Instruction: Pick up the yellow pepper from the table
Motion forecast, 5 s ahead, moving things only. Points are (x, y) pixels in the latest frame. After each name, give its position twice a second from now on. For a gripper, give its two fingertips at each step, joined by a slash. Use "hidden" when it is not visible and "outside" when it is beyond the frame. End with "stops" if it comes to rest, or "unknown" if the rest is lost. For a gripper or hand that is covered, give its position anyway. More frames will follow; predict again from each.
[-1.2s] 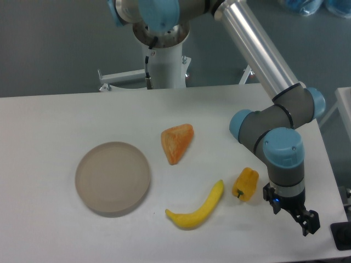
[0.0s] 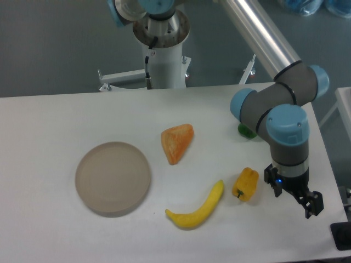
yellow pepper: (246, 184) (246, 184) (246, 184) (246, 184) (246, 184) (246, 184) (246, 184) (248, 185) (253, 186) (258, 187) (265, 185)
gripper: (309, 216)/(280, 196) (312, 195)/(282, 175) (298, 170)/(269, 153) (279, 177)/(248, 167) (274, 180)/(244, 169) (271, 179)/(242, 168) (270, 181)/(241, 170) (264, 186)/(236, 174) (254, 184)/(247, 181) (266, 186)/(258, 182) (275, 183)/(266, 178)

